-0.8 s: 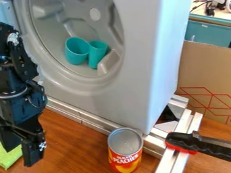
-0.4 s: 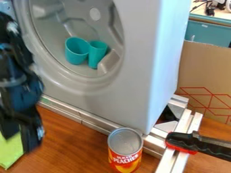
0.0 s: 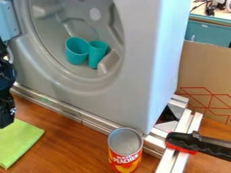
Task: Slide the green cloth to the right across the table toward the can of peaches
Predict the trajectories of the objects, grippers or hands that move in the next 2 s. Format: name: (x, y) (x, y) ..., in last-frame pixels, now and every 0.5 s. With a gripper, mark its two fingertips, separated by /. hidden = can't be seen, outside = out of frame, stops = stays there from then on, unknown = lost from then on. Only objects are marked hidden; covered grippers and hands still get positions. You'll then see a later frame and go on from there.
green cloth: (8, 139) (11, 140) (14, 141) (24, 149) (38, 160)
black robot gripper: (0, 116)/(1, 128) (0, 127)/(6, 139) (0, 139)/(11, 150) (16, 152)/(33, 162) (43, 168)/(66, 172)

